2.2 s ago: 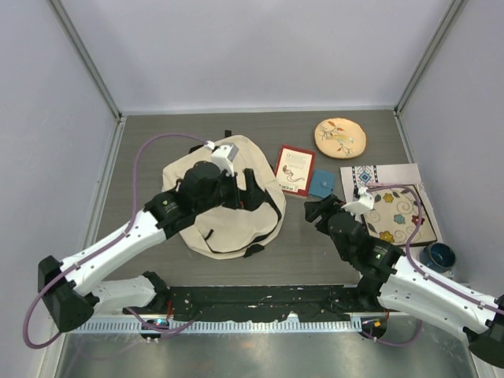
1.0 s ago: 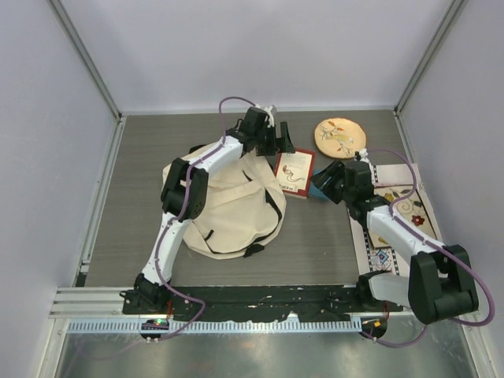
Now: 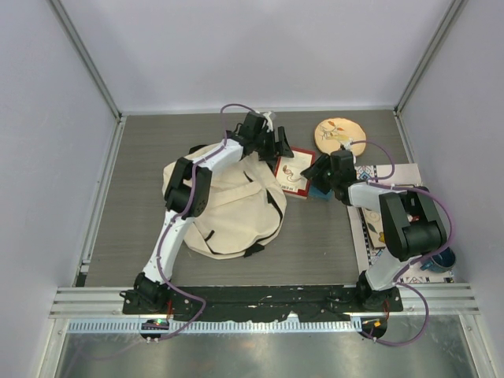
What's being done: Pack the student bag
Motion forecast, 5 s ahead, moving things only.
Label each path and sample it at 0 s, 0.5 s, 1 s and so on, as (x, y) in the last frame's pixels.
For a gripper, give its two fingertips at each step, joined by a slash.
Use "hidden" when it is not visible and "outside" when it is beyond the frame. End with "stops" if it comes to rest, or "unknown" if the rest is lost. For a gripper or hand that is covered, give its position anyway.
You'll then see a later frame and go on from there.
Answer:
red-bordered book: (295, 171) (295, 171) (296, 170) (298, 168) (302, 165) (310, 156) (309, 167) (305, 176) (300, 181) (296, 187) (292, 189)
robot's left gripper: (279, 159)/(294, 156) (281, 160)/(294, 157) (284, 158)/(293, 156) (290, 158)/(292, 158) (293, 158)/(293, 157) (302, 133)/(302, 133) (296, 153)/(296, 152) (292, 159)/(292, 159) (283, 163)/(288, 163) (282, 166)/(289, 165) (290, 167)/(290, 167)
robot's right gripper: (303, 173)/(312, 182) (303, 173)/(313, 182) (302, 174)/(312, 182) (302, 174)/(312, 182) (303, 162)/(317, 174) (324, 160)/(341, 172) (314, 168)/(329, 176) (310, 171)/(317, 175) (308, 178)/(309, 179) (305, 182)/(305, 182) (299, 183)/(300, 184)

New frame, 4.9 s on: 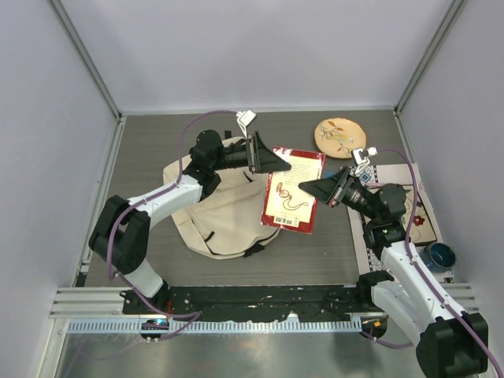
red-bordered book: (293, 190) (286, 188) (258, 188) (242, 187) (240, 186) (242, 184) (252, 180) (282, 181) (304, 186) (310, 192) (310, 194)
robot's left gripper: (289, 167)/(291, 166) (285, 170)/(285, 169) (246, 171)/(248, 170) (222, 173)/(224, 172) (223, 174)/(225, 172) (225, 174)/(226, 172) (226, 173)/(228, 170) (220, 191)/(235, 180) (177, 204)/(204, 192) (167, 224)/(186, 212) (176, 234)/(200, 223)
robot's right gripper: (300, 184)/(301, 185) (299, 175)/(304, 177) (305, 197)/(314, 206) (294, 202)/(303, 211) (266, 214)/(275, 220) (253, 206)/(258, 211) (255, 202)/(256, 203) (286, 200)/(288, 202) (306, 210)/(309, 212) (310, 212)/(312, 214) (308, 215)/(311, 216)

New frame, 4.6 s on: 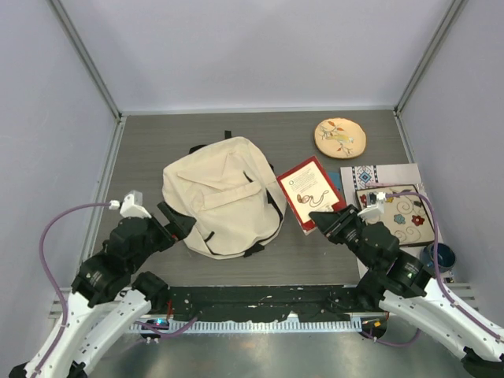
red-bordered book: (312, 194) (309, 194) (314, 196) (321, 198) (323, 197) (324, 195) (324, 194) (323, 194) (321, 195) (305, 206) (282, 222)
robot's left gripper: (173, 230)/(194, 218) (175, 234)/(200, 224) (180, 233)/(205, 226) (204, 228)/(232, 229) (237, 214)/(262, 230) (243, 223)/(266, 241) (246, 231)/(257, 240) (250, 233)/(250, 233) (239, 213)/(239, 214) (237, 200)/(237, 200) (237, 198)/(237, 198)
robot's right gripper: (310, 214)/(313, 215) (308, 215)/(311, 216) (311, 218)/(314, 219) (318, 216)/(322, 218) (324, 214)/(328, 216) (322, 214)/(326, 215) (322, 213)/(325, 214) (322, 212)/(326, 214) (320, 214)/(323, 215) (320, 223)/(323, 224) (295, 243)/(298, 244)

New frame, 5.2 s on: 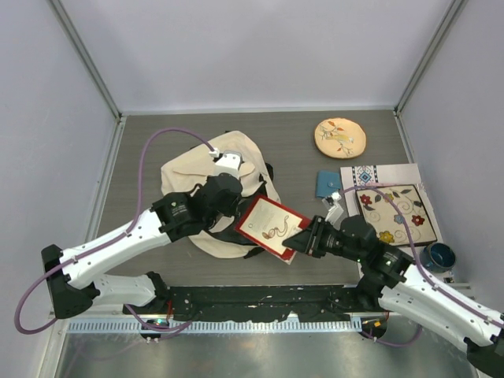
cream backpack: (223, 194) (225, 197) (227, 200) stops
red-bordered book: (273, 228) (257, 214) (242, 201) hidden hidden hidden hidden hidden hidden hidden hidden
robot's left gripper: (236, 197)/(236, 197) (238, 199)/(239, 199) (241, 200)/(241, 200) (241, 200)/(242, 200) (238, 202)/(239, 202) (238, 202)/(239, 202) (239, 201)/(239, 201) (239, 201)/(239, 201) (238, 203)/(239, 203) (240, 204)/(241, 204) (241, 206)/(242, 206)
robot's right gripper: (283, 243)/(285, 244) (256, 232)/(258, 233) (246, 208)/(247, 210) (234, 208)/(238, 211) (236, 215)/(249, 223) (239, 216)/(250, 222) (226, 203)/(227, 204) (229, 208)/(239, 214) (251, 218)/(263, 221) (282, 233)/(290, 235) (279, 234)/(287, 236)

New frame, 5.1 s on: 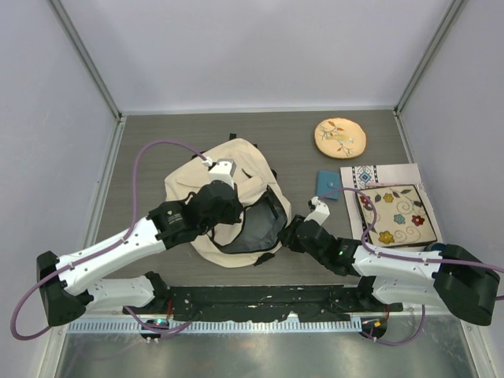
robot's left gripper: (241, 206)/(242, 206) (242, 206)/(242, 207) (246, 210)/(246, 210) (255, 226)/(257, 227) (245, 244)/(260, 250) (247, 226)/(270, 232) (242, 234)/(265, 237) (203, 219)/(231, 217) (185, 238)/(212, 232) (189, 241)/(215, 234) (194, 239)/(219, 232)
robot's right gripper: (279, 234)/(286, 236) (279, 234)/(283, 235) (280, 232)/(280, 233) (285, 238)/(285, 239) (290, 235)/(298, 238) (284, 223)/(292, 226) (287, 227)/(294, 229) (280, 224)/(301, 230) (273, 227)/(293, 234) (284, 228)/(286, 229) (292, 214)/(293, 215)

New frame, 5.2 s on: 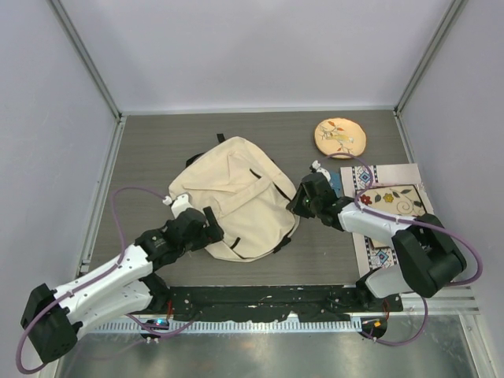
robot's left gripper: (197, 240)/(222, 230) (198, 245)/(221, 232) (204, 239)/(215, 232) (208, 236)/(209, 235) stops
robot's right gripper: (288, 207)/(290, 208) (285, 210)/(287, 211) (285, 211)/(288, 212) (287, 206)/(306, 211) (273, 216)/(287, 221) (254, 233)/(268, 236) (238, 238)/(248, 240) (231, 242)/(241, 245) (227, 241)/(233, 243) (230, 241)/(231, 241) (239, 241)/(240, 241)

